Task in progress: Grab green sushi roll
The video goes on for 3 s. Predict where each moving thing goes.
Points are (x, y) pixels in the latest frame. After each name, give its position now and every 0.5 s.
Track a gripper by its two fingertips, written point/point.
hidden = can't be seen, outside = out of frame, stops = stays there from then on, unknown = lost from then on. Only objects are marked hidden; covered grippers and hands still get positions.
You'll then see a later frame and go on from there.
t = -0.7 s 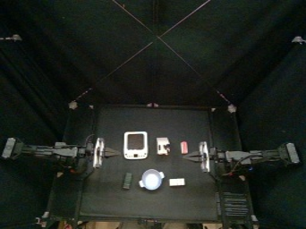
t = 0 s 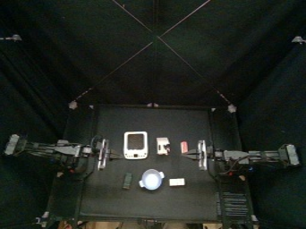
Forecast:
robot's left gripper: (122, 158)/(122, 158) (127, 162)/(127, 162) (121, 154)/(121, 154) (125, 164)/(126, 165) (122, 172)/(131, 177) (124, 177)/(134, 182) (124, 180)/(134, 184)
robot's right gripper: (184, 154)/(184, 154) (184, 151)/(184, 151) (185, 146)/(185, 146) (185, 147)/(185, 147) stops

